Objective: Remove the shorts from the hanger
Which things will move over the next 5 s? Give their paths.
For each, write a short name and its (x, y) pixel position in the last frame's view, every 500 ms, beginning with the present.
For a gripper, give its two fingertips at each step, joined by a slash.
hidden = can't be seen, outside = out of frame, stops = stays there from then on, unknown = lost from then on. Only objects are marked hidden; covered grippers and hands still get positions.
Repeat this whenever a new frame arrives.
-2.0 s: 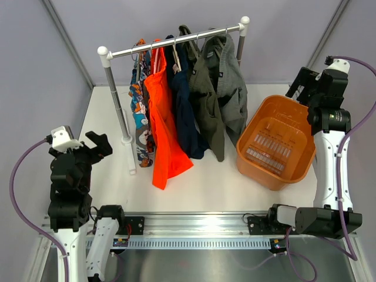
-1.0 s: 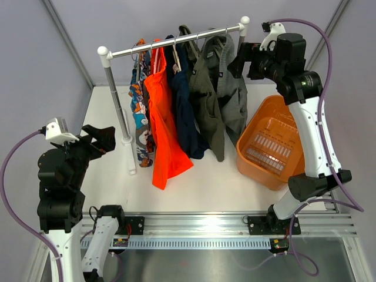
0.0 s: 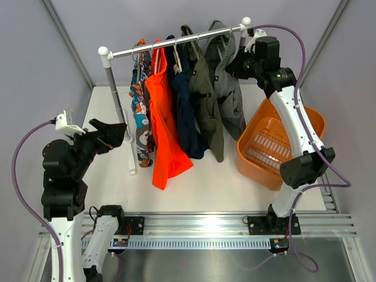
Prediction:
grey shorts: (226, 81) (228, 79) (231, 84) (233, 104) (238, 120) (238, 127) (237, 130) (236, 133) stops
cream hanger: (223, 49) (226, 52) (229, 62) (233, 87) (238, 104) (239, 109) (233, 112) (232, 117) stops
olive green shorts: (204, 97) (204, 97) (203, 97) (201, 101) (202, 102) (201, 102) (201, 102) (200, 101) stops
robot's left gripper: (107, 129)/(125, 123) (117, 106)/(131, 102) (140, 96)/(153, 94) (173, 96)/(193, 107) (210, 93)/(227, 106) (217, 80)/(218, 80) (210, 76)/(210, 76) (208, 80)/(208, 80) (205, 81)/(205, 81) (194, 75)/(206, 82) (199, 78)/(212, 90)
robot's right gripper: (228, 70)/(228, 70) (236, 66)/(236, 66) (240, 73)/(240, 73) (242, 106)/(243, 106) (249, 122)/(249, 122) (252, 130)/(253, 130) (252, 140)/(253, 140) (257, 145)/(257, 144) stops

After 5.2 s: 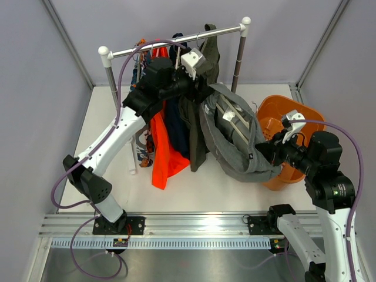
grey shorts: (236, 135) (236, 136) (235, 136) (235, 138) (235, 141) (234, 142) (233, 145) (238, 156) (241, 169) (242, 176) (234, 174)
cream hanger: (235, 118) (233, 119) (233, 120) (232, 121) (231, 123) (230, 121) (231, 114) (232, 108) (222, 133) (216, 152) (201, 153)
robot's left gripper: (203, 80)/(213, 90) (205, 79)/(205, 79) (201, 78)/(201, 79) (200, 80)/(200, 81) (194, 79)/(204, 85) (180, 61)/(200, 73) (184, 84)/(198, 91) (185, 99)/(196, 115) (178, 108)/(188, 135) (195, 138)/(196, 147) (180, 151)/(180, 152)
robot's right gripper: (257, 144)/(258, 144) (257, 146)/(258, 146) (261, 147)/(262, 146) (262, 148)/(263, 147) (261, 146)/(262, 146) (257, 144)/(257, 143) (256, 143)/(257, 142) (255, 132)/(256, 132) (250, 157)/(250, 156) (245, 158)/(245, 157) (241, 151)/(242, 147)

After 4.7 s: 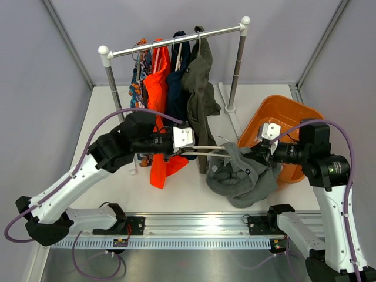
grey shorts: (242, 175) (226, 173) (212, 173) (213, 171) (213, 168) (212, 162) (211, 173) stops
cream hanger: (216, 152) (188, 154) (173, 157) (172, 156) (166, 156) (152, 152) (177, 148) (196, 154) (212, 158) (223, 155) (241, 123)
robot's left gripper: (194, 148)/(194, 148) (156, 158)/(156, 159) (141, 165)/(141, 166) (146, 163)/(146, 164) (138, 165)/(138, 166) (116, 167)/(116, 168) (150, 158)/(150, 158) (175, 158)/(175, 159) (186, 157)/(186, 158) (181, 127)/(191, 151) (154, 117)/(174, 136)
robot's right gripper: (244, 153)/(245, 152) (242, 148)/(244, 143) (234, 158)/(238, 140) (222, 163)/(228, 147) (231, 147)/(231, 147) (238, 140)/(238, 140) (231, 155)/(239, 140) (238, 160)/(240, 138) (234, 157)/(234, 153) (242, 165)/(242, 165) (258, 142)/(258, 142)

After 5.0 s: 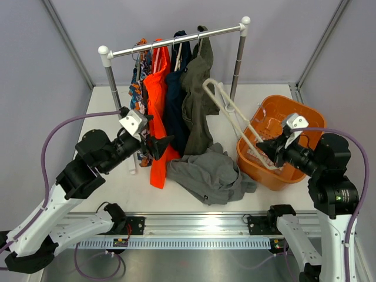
grey shorts: (211, 176) (211, 176) (211, 176) (211, 176) (211, 176) (211, 176) (211, 177) (211, 178) (224, 147) (291, 98) (290, 113)
cream hanger: (241, 123) (243, 83) (228, 53) (224, 51) (227, 53) (228, 57) stops
robot's left gripper: (154, 117)/(174, 136) (153, 134)/(172, 148) (154, 134)/(173, 148) (157, 134)/(176, 147) (158, 134)/(176, 147) (157, 136)/(176, 149) (155, 141)/(173, 153) (152, 144)/(170, 155) (150, 143)/(169, 154) (152, 141)/(170, 153) (152, 140)/(170, 153)
robot's right gripper: (258, 142)/(258, 142) (252, 98)/(252, 98) (237, 68)/(237, 68) (232, 64)/(232, 64) (224, 79)/(241, 72) (233, 143)/(239, 123) (210, 169)/(219, 152) (210, 169)/(210, 169) (233, 113)/(233, 113) (326, 30)/(326, 30) (298, 81)/(298, 81)

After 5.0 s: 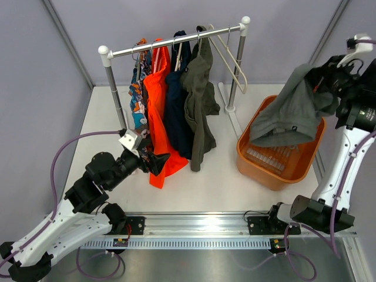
grey shorts: (291, 112) (270, 136) stops
olive green shorts: (200, 99) (200, 99) (200, 99) (200, 99) (202, 96) (210, 89) (215, 99) (220, 127) (224, 144) (225, 145) (221, 147)
grey-beige hanger: (199, 49) (199, 49) (199, 49) (199, 49) (200, 51) (208, 50) (213, 72) (217, 113) (219, 134) (220, 134) (215, 136)
robot's left gripper: (152, 140)/(170, 153) (153, 139)/(171, 152) (154, 138)/(172, 152) (153, 139)/(171, 152) (153, 139)/(171, 151) (153, 138)/(172, 150) (156, 137)/(174, 149) (167, 131)/(185, 141) (192, 126)/(211, 132) (188, 124)/(203, 124) (185, 116)/(185, 116)
robot's right gripper: (305, 71)/(305, 71) (266, 124)/(276, 122) (232, 83)/(245, 70) (186, 76)/(206, 74) (196, 74)/(203, 74) (212, 75)/(213, 75) (218, 88)/(219, 87) (232, 135)/(233, 134) (231, 151)/(232, 150) (233, 152)/(234, 151) (239, 159)/(240, 158)

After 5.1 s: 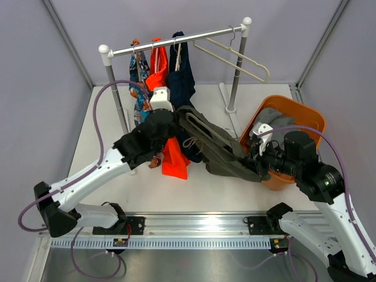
olive green shorts: (220, 147) (220, 153) (220, 164) (218, 166) (217, 166) (214, 166) (207, 166) (205, 166) (208, 164) (209, 166) (214, 180)
grey-beige hanger: (214, 137) (216, 135) (209, 140) (204, 161) (201, 162) (195, 165) (181, 168) (172, 169) (166, 164) (167, 158) (186, 156)
robot's left gripper: (177, 114)/(177, 114) (175, 130)/(177, 130) (159, 126)/(177, 144) (176, 141)/(181, 166) (183, 162)/(183, 163) (174, 165)/(174, 166) (154, 172)/(154, 173) (148, 175)/(148, 176) (130, 175)/(130, 176) (121, 170)/(121, 171) (158, 165)/(158, 166)
robot's right gripper: (241, 161)/(241, 160) (242, 158)/(243, 157) (235, 160)/(235, 159) (234, 171)/(234, 170) (228, 165)/(227, 163) (226, 169)/(225, 158) (230, 174)/(230, 158) (224, 164)/(224, 164) (239, 147)/(239, 147) (227, 166)/(227, 166) (233, 166)/(231, 151)

